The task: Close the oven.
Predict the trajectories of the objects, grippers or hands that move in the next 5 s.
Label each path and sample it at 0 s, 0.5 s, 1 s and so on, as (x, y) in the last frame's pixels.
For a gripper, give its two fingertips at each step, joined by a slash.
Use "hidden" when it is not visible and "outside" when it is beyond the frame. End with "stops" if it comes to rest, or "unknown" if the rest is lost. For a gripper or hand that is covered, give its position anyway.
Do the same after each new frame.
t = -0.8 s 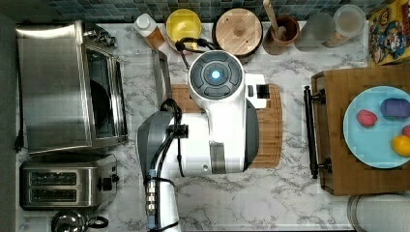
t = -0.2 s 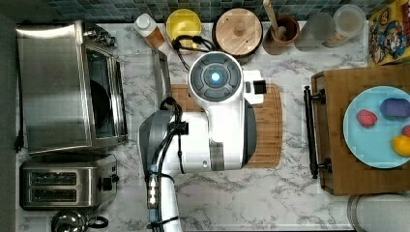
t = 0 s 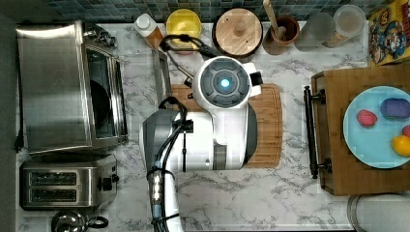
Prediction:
gripper: (212, 94)/(207, 91) (189, 87)/(183, 87) (190, 92)/(185, 92) (198, 85)/(193, 85) (191, 97)/(186, 97) (188, 100)/(184, 99) (190, 95)/(187, 94) (180, 93)/(176, 93) (175, 96)/(171, 95) stops

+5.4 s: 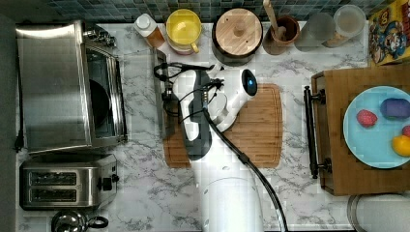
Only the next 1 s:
glass toaster oven door: (145, 94) (138, 93) (117, 92)
gripper: (172, 93)/(168, 93) (161, 91)/(156, 91) (125, 91)/(119, 92)

